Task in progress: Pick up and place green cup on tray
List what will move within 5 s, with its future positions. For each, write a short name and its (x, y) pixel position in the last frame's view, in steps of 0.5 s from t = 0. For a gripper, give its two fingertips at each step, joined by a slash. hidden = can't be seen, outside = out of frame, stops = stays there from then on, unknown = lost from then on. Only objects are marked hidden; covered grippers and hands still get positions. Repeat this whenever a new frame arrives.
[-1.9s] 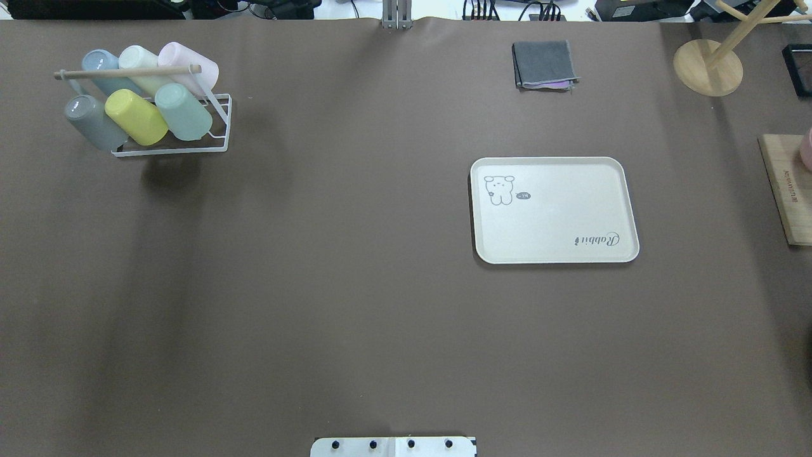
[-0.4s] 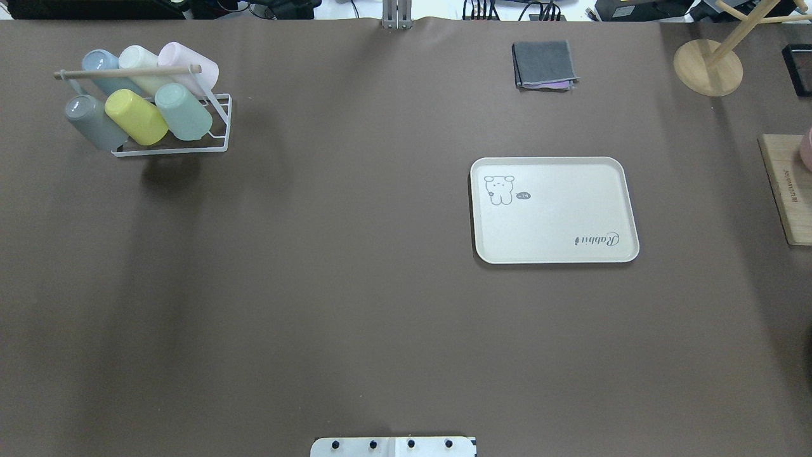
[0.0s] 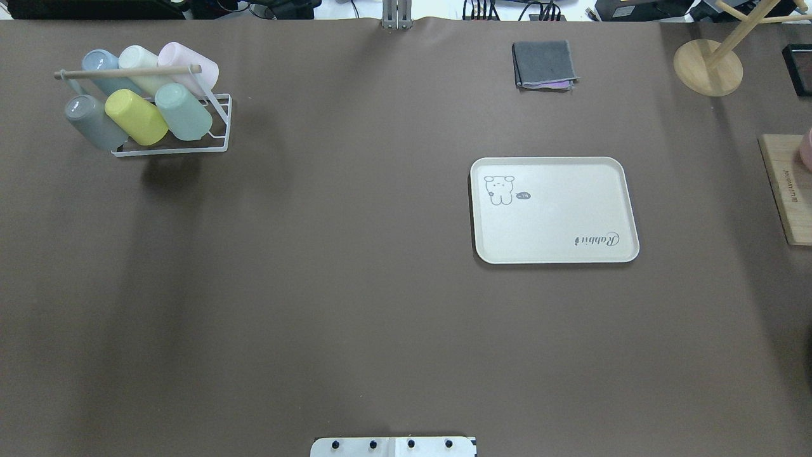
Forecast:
robot's left gripper: outside outside outside outside outside outside outside outside outside/(51, 92) (78, 86)/(145, 106) (118, 89)/(159, 140)
robot's right gripper: outside outside outside outside outside (726, 162)/(773, 172) (643, 187)/(683, 197) (607, 183)/(643, 192) (608, 190)/(640, 198) (607, 194)/(624, 198) (612, 196)/(615, 197)

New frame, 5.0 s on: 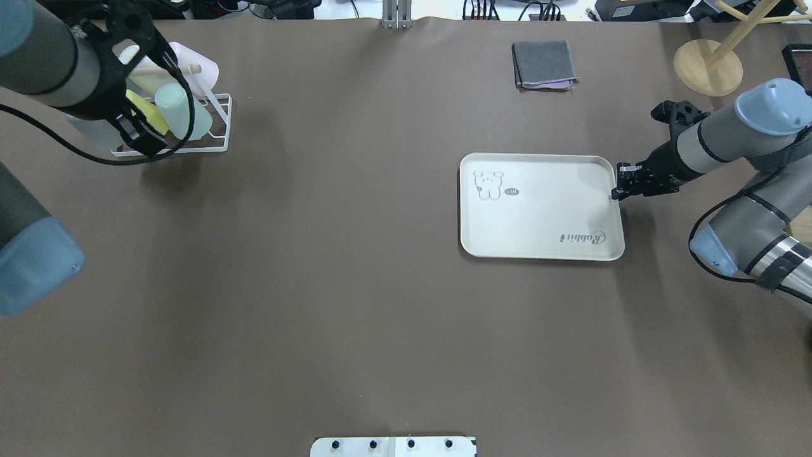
white rabbit tray: (542, 207) (532, 203) (507, 203) (461, 211) (412, 238) (382, 267) (379, 291) (389, 291) (392, 290) (396, 287) (395, 280)
robot's left gripper: (116, 89)/(159, 139) (165, 100)/(167, 160) (183, 102)/(156, 149) (206, 99)/(166, 130) (196, 106)/(153, 130) (195, 123)/(151, 145) (211, 124)/(166, 142) (213, 121)/(166, 137) (211, 119)/(164, 135) (211, 113)/(165, 129) (204, 108)/(159, 124)
robot's right gripper: (612, 196)/(615, 197) (608, 197)/(609, 197) (588, 190)/(590, 190) (546, 197)/(548, 197) (492, 228)/(495, 228) (464, 251)/(467, 251) (460, 268)/(462, 268) (468, 262)/(470, 262) (471, 263)/(474, 263) stops

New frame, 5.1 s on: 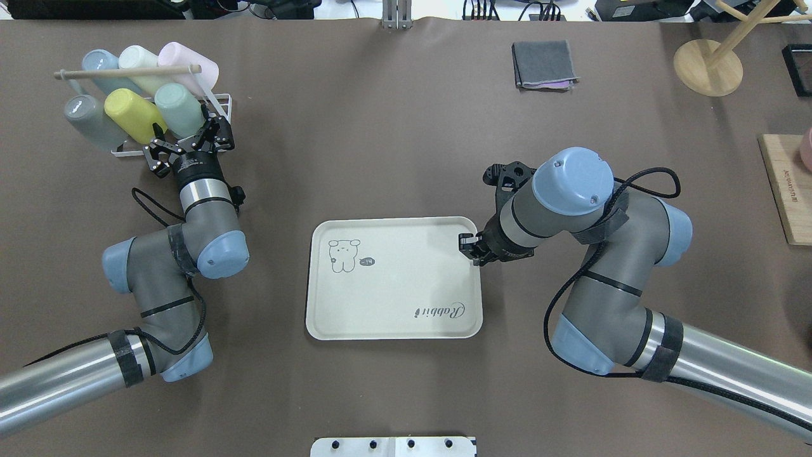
green cup: (181, 112) (180, 110) (177, 103) (170, 85) (163, 67) (140, 56) (173, 33) (252, 87) (331, 147) (372, 197) (388, 229)
robot's left gripper: (204, 107)/(159, 124) (202, 106)/(161, 121) (198, 102)/(165, 115) (195, 88)/(160, 100) (189, 64)/(152, 75) (167, 53)/(129, 65) (195, 28)/(164, 47) (263, 70)/(261, 104) (329, 132)/(344, 166) (370, 188)/(387, 219) (386, 222)/(403, 250)
robot's right gripper: (476, 261)/(478, 261) (474, 255)/(483, 257) (474, 241)/(501, 245) (545, 185)/(590, 183) (699, 143)/(749, 139) outside outside outside outside outside outside

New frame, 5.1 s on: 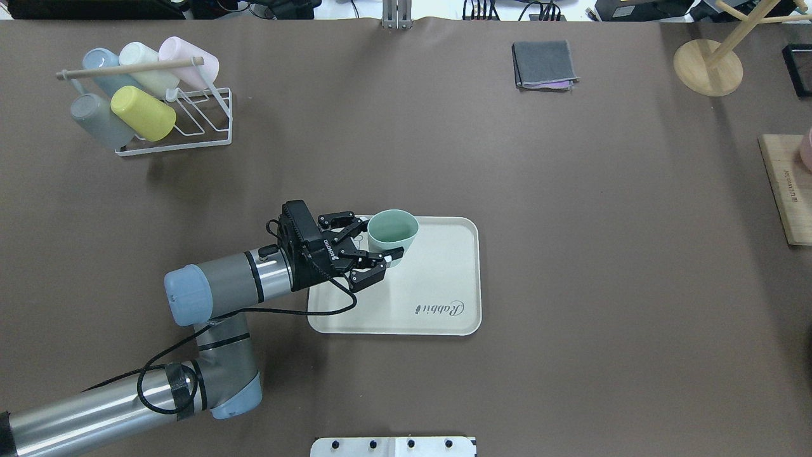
robot's left gripper: (386, 223)/(403, 251) (386, 225)/(403, 252) (386, 224)/(403, 251) (386, 225)/(403, 251) (390, 224)/(408, 249) (390, 221)/(411, 249) (386, 220)/(409, 252) (384, 217)/(410, 252) (402, 182)/(435, 218) (392, 97)/(435, 129) outside/(307, 12)

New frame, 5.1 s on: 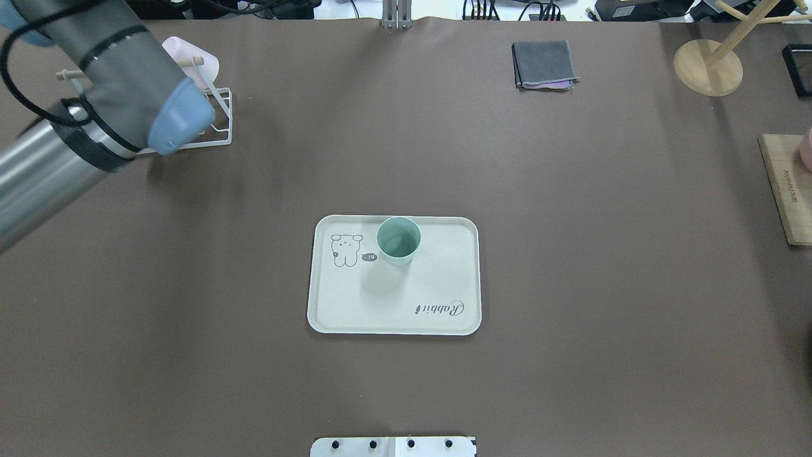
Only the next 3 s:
robot's left gripper: outside outside/(118, 8) outside outside outside outside outside

